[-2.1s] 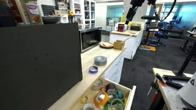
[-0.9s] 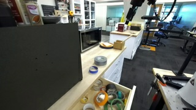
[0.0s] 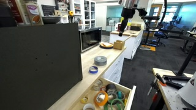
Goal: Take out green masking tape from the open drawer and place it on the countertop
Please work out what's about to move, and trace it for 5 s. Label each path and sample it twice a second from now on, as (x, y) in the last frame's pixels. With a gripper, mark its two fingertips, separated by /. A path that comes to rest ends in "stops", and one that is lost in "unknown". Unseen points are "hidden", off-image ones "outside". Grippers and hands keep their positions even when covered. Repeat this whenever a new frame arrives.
gripper: (122, 32)/(120, 36) (120, 44)/(121, 49) (120, 46)/(122, 51) (120, 50)/(123, 57) (120, 59)/(123, 68) (120, 72)/(124, 83) (121, 80)/(126, 91) (121, 80)/(126, 92) (123, 87)/(128, 99) (119, 93)/(124, 105) (115, 94)/(120, 105)

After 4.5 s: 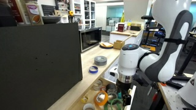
green masking tape roll: (117, 105) (117, 105) (117, 105) (117, 105) (118, 106) (119, 106) (120, 103) (115, 89) (108, 77) (103, 67) (99, 65)
gripper: (118, 93)/(124, 105) (115, 94)/(120, 106) (115, 97)/(120, 108) (115, 99)/(118, 105) (115, 100)/(116, 102) (115, 102)/(116, 103) (117, 96)/(118, 97) (113, 83)/(113, 84) (106, 71)/(106, 72) (103, 63)/(103, 64) (100, 62)/(99, 62)

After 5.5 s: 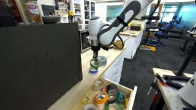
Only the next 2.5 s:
gripper: (96, 60)/(96, 61) (95, 60)/(94, 61) (95, 59)/(94, 63) (94, 59)/(93, 66) (103, 60)/(103, 67) (116, 65)/(118, 73)

